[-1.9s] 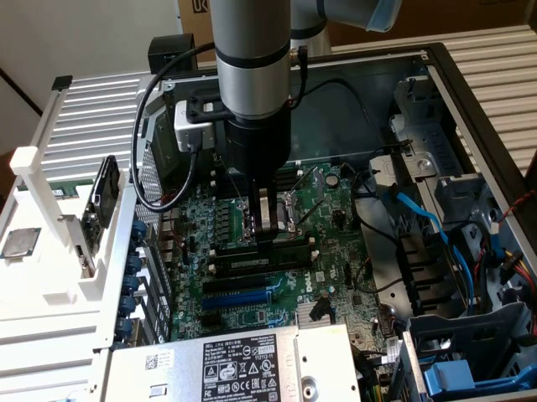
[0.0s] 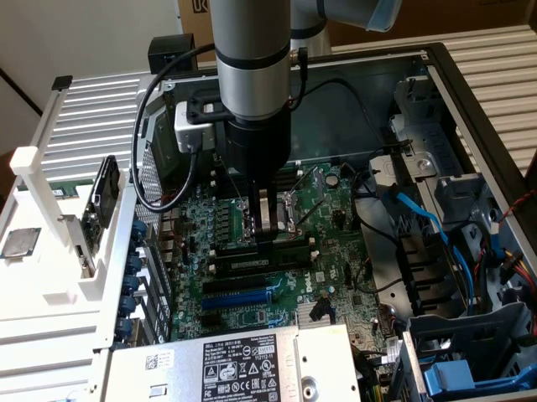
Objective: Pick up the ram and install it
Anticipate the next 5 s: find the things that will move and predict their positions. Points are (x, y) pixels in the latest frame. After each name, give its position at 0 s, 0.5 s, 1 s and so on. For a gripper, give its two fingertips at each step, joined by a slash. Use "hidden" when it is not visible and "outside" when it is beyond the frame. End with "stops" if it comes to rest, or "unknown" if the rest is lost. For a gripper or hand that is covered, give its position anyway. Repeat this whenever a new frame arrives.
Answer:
black robot gripper: (265, 252)/(264, 248) (265, 252)/(264, 248) (265, 253)/(264, 249) (265, 253)/(264, 249) (265, 252)/(264, 248) (265, 247)/(264, 243) (264, 243)/(264, 239) stops

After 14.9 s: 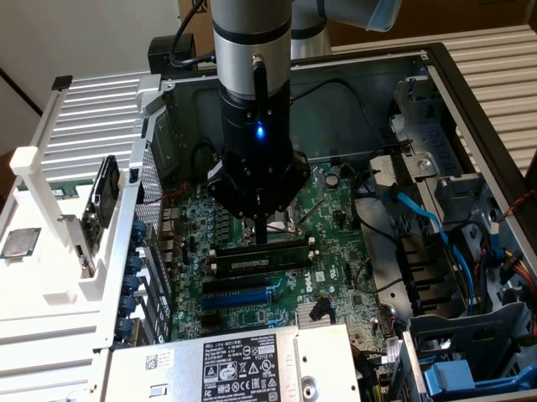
black robot gripper: (258, 244)/(264, 243) (257, 244)/(263, 243) (257, 244)/(262, 243) (256, 244)/(262, 243) (255, 245)/(261, 244) (252, 245)/(257, 244) (249, 245)/(254, 245) (244, 246)/(249, 245) (241, 247)/(246, 246) stops

